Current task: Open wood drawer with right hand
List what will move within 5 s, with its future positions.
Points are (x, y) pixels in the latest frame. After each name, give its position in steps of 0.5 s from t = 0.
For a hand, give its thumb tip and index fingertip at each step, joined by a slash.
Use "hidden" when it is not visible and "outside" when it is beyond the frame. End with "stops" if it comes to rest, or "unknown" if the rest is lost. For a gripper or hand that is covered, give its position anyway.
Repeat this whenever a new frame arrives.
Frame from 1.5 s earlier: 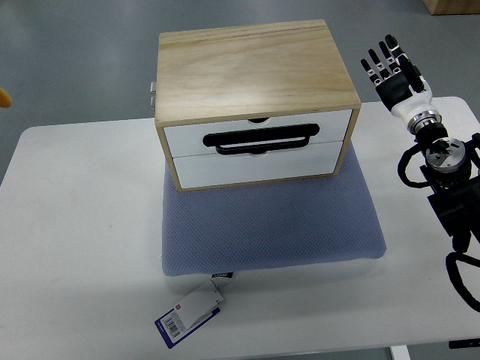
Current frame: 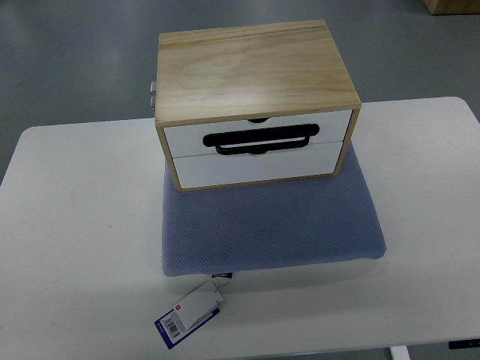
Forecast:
white-front wooden drawer with black handle: (259, 133) (259, 133) (259, 133) (259, 133) (259, 133) (259, 133) (261, 139) (263, 146) (266, 155) (268, 161) (269, 166)
black and white robot hand: outside (251, 144)/(205, 100) (248, 167)/(211, 124) (250, 174)/(221, 131) (261, 176)/(234, 132) (266, 181)/(243, 136) (275, 195)/(247, 152) (285, 211)/(250, 171) (296, 224)/(254, 188) (306, 233)/(260, 199) (311, 242)/(262, 210)

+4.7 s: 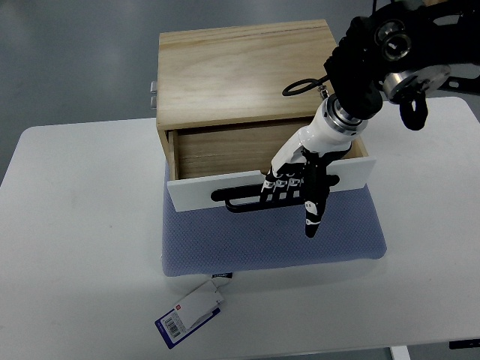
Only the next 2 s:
black and white robot hand: (310, 236)/(263, 203) (306, 233)/(255, 199) (298, 219)/(246, 183) outside outside

